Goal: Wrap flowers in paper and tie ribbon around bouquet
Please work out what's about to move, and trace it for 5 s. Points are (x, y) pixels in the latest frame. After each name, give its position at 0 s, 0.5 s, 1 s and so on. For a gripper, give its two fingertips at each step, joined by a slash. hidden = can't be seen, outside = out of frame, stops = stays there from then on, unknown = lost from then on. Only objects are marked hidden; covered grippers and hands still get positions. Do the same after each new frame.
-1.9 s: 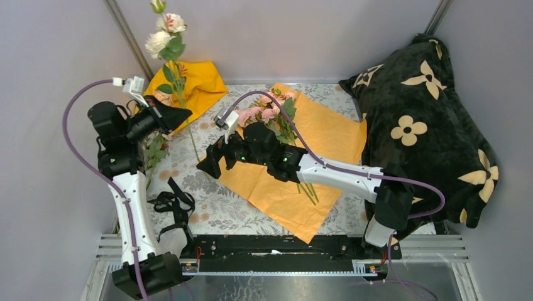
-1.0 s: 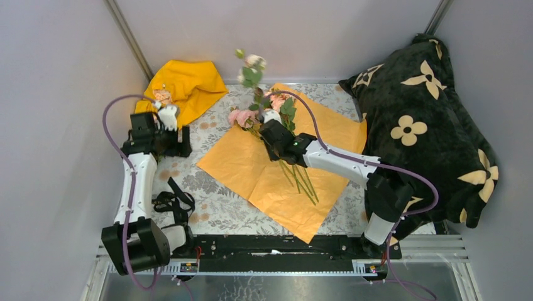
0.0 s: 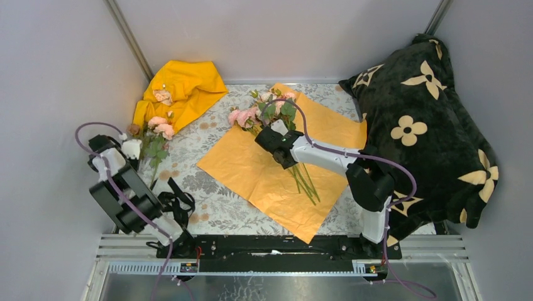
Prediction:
rust orange flower stem: (150, 158) (185, 108) (209, 87) (265, 112) (287, 133) (289, 137) stops
peach rose stem: (153, 170) (153, 170) (153, 170) (153, 170) (153, 170) (153, 169) (130, 117) (209, 87) (248, 103) (269, 126) (268, 135)
robot's left gripper: (133, 183)/(133, 183) (187, 123)/(187, 123) (226, 124)/(226, 124) (181, 133)/(201, 137) (145, 178)/(160, 180) (156, 167)/(161, 167) (139, 133)/(139, 133) (222, 102)/(222, 102) (231, 109)/(246, 109) (200, 161)/(218, 150) (199, 170)/(216, 158)
robot's right gripper: (292, 161)/(301, 157) (240, 171)/(260, 154) (213, 157)/(217, 154) (269, 151)/(269, 151) (297, 173)/(305, 169) (295, 169)/(306, 164) (292, 161)/(305, 155) (234, 156)/(250, 141) (246, 141)/(246, 141) (288, 156)/(291, 155) (289, 153)/(305, 147)

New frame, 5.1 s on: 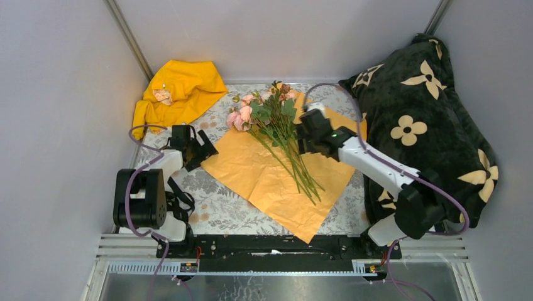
orange wrapping paper: (287, 162) (290, 162) (286, 160) (285, 160) (282, 159) (280, 156) (280, 152) stops
white rose stem: (283, 139) (283, 139) (280, 137) (279, 136) (276, 136) (274, 136) stops
pink peony stem: (268, 150) (268, 150) (264, 146) (263, 145) (261, 144) (259, 144) stops
robot's left gripper: (201, 164)/(217, 152) (221, 158)/(221, 158) (216, 141)/(217, 141) (229, 133)/(243, 140) (263, 206)/(257, 229) (269, 203)/(261, 224) (263, 211)/(263, 211) (264, 201)/(264, 201) (262, 201)/(262, 201) (260, 199)/(260, 200) (259, 192)/(255, 213)
robot's right gripper: (303, 147)/(321, 143) (331, 163)/(345, 165) (310, 172)/(321, 172) (313, 176)/(314, 176) (297, 183)/(297, 183) (292, 186)/(293, 186) (294, 187)/(295, 187) (296, 187)/(304, 185) (286, 211)/(297, 202) (289, 209)/(289, 209) (286, 204)/(286, 204)

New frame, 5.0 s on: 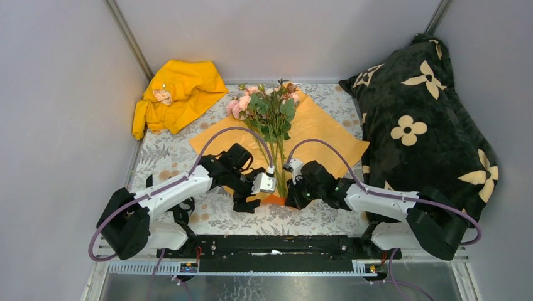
robot's left gripper: (259, 192)/(255, 213) (262, 200)/(262, 202) (262, 188)/(262, 188) (258, 186)/(258, 186) (243, 173)/(248, 184) (234, 163)/(237, 170) (255, 196)/(255, 197) (240, 193)/(240, 193) (224, 195)/(225, 198) (261, 185)/(263, 190) (262, 189)/(264, 193)
robot's right gripper: (285, 203)/(285, 203) (285, 202)/(285, 202) (284, 201)/(296, 192) (283, 204)/(291, 199) (290, 202)/(290, 202) (294, 201)/(294, 201) (293, 202)/(293, 202) (293, 201)/(293, 201) (293, 201)/(293, 201) (294, 200)/(296, 200) (302, 187)/(313, 188)

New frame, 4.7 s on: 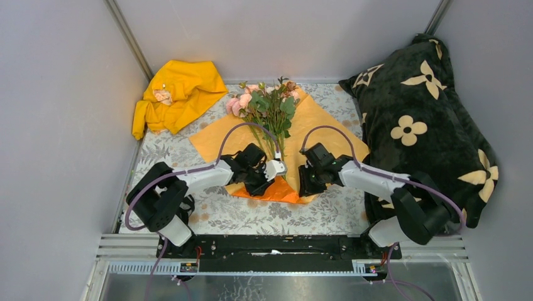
orange wrapping paper: (279, 148) (279, 148) (279, 147) (279, 146) (280, 146) (281, 146) (273, 144) (270, 143) (266, 143) (261, 143) (260, 145)
robot's left gripper: (262, 190)/(263, 195) (262, 189)/(264, 193) (262, 189)/(264, 193) (262, 190)/(264, 195) (282, 179)/(284, 185) (279, 183)/(282, 188) (279, 182)/(282, 186) (271, 176)/(275, 179) (270, 142)/(275, 145) (275, 138)/(290, 154) (265, 130)/(265, 130)
robot's right gripper: (300, 195)/(305, 194) (295, 206)/(311, 209) (294, 195)/(302, 200) (307, 196)/(307, 196) (314, 195)/(314, 195) (312, 193)/(312, 193) (291, 194)/(291, 194) (282, 196)/(282, 196) stops

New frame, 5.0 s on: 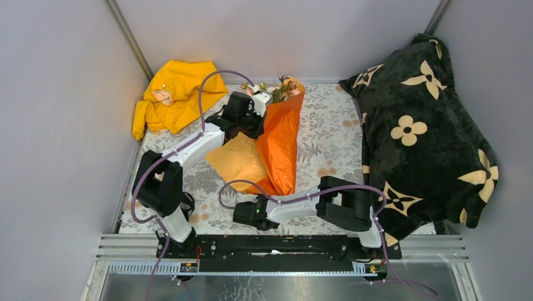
orange wrapping paper: (260, 145) (256, 143) (254, 144) (252, 144) (250, 143) (249, 146) (253, 154) (256, 161) stops
white rose stem: (272, 135) (267, 135) (266, 136) (264, 135) (261, 135) (261, 137) (264, 144) (268, 151) stops
rust orange flower stem: (281, 132) (276, 133) (274, 133) (272, 133) (270, 132) (270, 134) (274, 141) (278, 148) stops
peach rose stem: (262, 131) (259, 132) (257, 132) (256, 132) (253, 132) (253, 134) (257, 141) (260, 148) stops
pink peony stem: (257, 142) (254, 143) (253, 143) (252, 143) (250, 142) (249, 144) (252, 151) (255, 158) stops
pink rose stem: (283, 130) (278, 130) (277, 131) (275, 130) (272, 129) (272, 131) (277, 139) (281, 146) stops
robot's left gripper: (263, 131)/(263, 131) (253, 145)/(253, 145) (254, 145)/(254, 145) (253, 144)/(253, 144) (248, 144)/(248, 144) (247, 145)/(247, 145) (245, 141)/(245, 141) (247, 156)/(247, 156) (247, 156)/(247, 156) (228, 148)/(238, 147) (194, 148)/(210, 141)
robot's right gripper: (281, 197)/(281, 197) (283, 201)/(285, 194) (263, 211)/(271, 193) (278, 193)/(278, 193) (278, 183)/(290, 179) (282, 173)/(284, 174) (288, 181)/(288, 181) (296, 198)/(301, 199) (280, 181)/(280, 181) (271, 196)/(271, 196) (270, 196)/(270, 196)

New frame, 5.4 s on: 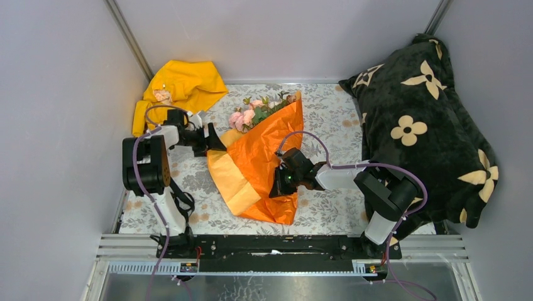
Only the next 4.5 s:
orange wrapping paper: (259, 162) (261, 162) (277, 160) (279, 158) (279, 157) (285, 156) (288, 158) (290, 159) stops
white rose stem: (267, 152) (267, 152) (272, 151) (274, 150) (274, 149) (282, 145) (284, 145) stops
rust orange flower stem: (279, 149) (279, 149) (281, 149) (283, 149) (283, 148) (290, 146) (293, 147) (296, 148) stops
peach rose stem: (260, 148) (260, 148) (265, 146) (268, 146) (268, 145) (275, 141) (277, 140) stops
pink peony stem: (255, 158) (255, 158) (261, 155) (265, 153) (265, 152) (269, 146) (271, 145) (273, 144) stops
pink rose stem: (281, 146) (281, 146) (283, 146) (285, 146) (285, 146) (292, 145) (295, 146) (298, 147) stops
robot's left gripper: (214, 153)/(226, 148) (224, 163)/(224, 163) (266, 150)/(266, 150) (278, 156)/(278, 156) (278, 154)/(278, 154) (295, 146)/(295, 146) (295, 155)/(295, 155) (295, 155)/(295, 155) (291, 147)/(300, 151) (284, 162)/(287, 167)
robot's right gripper: (270, 196)/(270, 196) (269, 195)/(269, 195) (266, 191)/(266, 191) (274, 189)/(274, 189) (298, 182)/(301, 183) (290, 180)/(290, 180) (303, 180)/(305, 180) (296, 171)/(310, 170) (300, 171)/(300, 171) (302, 172)/(302, 172)

